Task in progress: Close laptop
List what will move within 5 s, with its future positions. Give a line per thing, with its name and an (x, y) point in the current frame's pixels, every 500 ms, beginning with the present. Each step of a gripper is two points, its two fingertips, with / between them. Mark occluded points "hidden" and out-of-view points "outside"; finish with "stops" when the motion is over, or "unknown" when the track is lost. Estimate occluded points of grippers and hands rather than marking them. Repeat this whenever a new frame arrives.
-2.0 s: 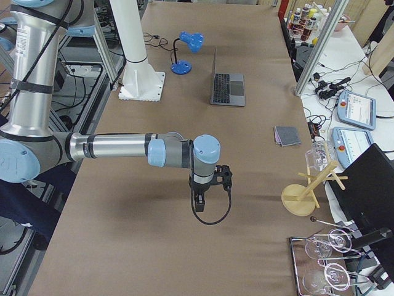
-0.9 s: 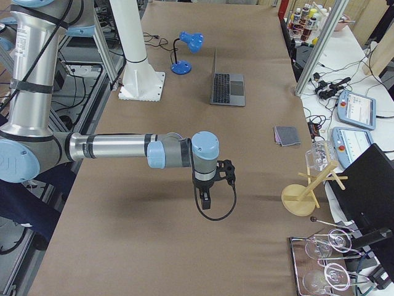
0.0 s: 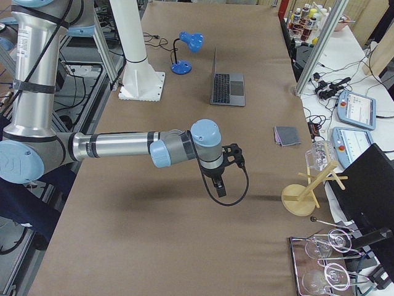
robot's left gripper: outside outside outside (233, 6)/(229, 7) (228, 19)/(225, 18) (223, 26)/(221, 26) (218, 33)/(216, 35) (214, 39)/(214, 40) (210, 43)/(210, 43) (210, 46)/(210, 46) (210, 49)/(210, 49)
robot's right gripper: (214, 174)/(221, 193) (218, 161)/(225, 180) (218, 133)/(222, 152) (212, 111)/(212, 127) (207, 96)/(205, 110) (203, 81)/(200, 93) (198, 74)/(195, 84) (195, 75)/(195, 75) (199, 74)/(199, 74) (204, 73)/(204, 73) (209, 74)/(209, 74)

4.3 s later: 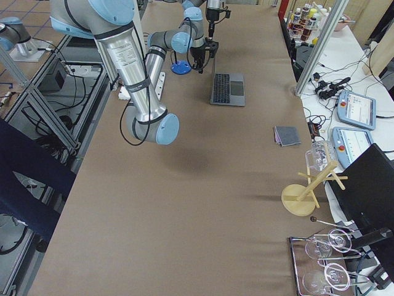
robot's left gripper: (210, 45)/(210, 45) (210, 48)/(210, 48) (211, 50)/(211, 50) (213, 52)/(213, 52) (221, 53)/(221, 53) (229, 55)/(229, 55) (234, 57)/(234, 57) (238, 59)/(238, 59) (241, 63)/(241, 63) (241, 65)/(241, 65) (241, 69)/(241, 69)
robot's right gripper: (201, 73)/(201, 73) (207, 74)/(207, 74) (213, 73)/(213, 73) (219, 75)/(219, 75) (223, 77)/(223, 77) (227, 78)/(227, 78) (235, 81)/(235, 81) (238, 84)/(238, 84) (240, 87)/(240, 87) (241, 91)/(241, 91) (242, 94)/(242, 94)

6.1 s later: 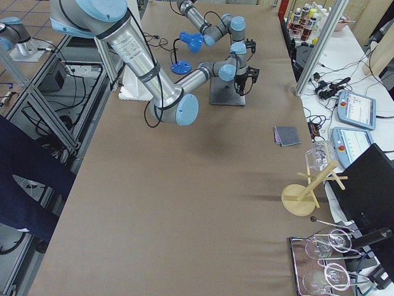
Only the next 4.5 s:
robot's left gripper: (240, 71)/(240, 71) (239, 63)/(239, 65) (235, 38)/(231, 45) (235, 17)/(229, 24) outside/(222, 6) outside outside stops
robot's right gripper: (242, 96)/(242, 96) (240, 99)/(240, 100) (236, 112)/(235, 121) (227, 144)/(229, 159) (203, 187)/(206, 207) (180, 206)/(182, 228) (179, 207)/(180, 229) (179, 206)/(181, 229) (178, 205)/(179, 228) (177, 204)/(178, 226)

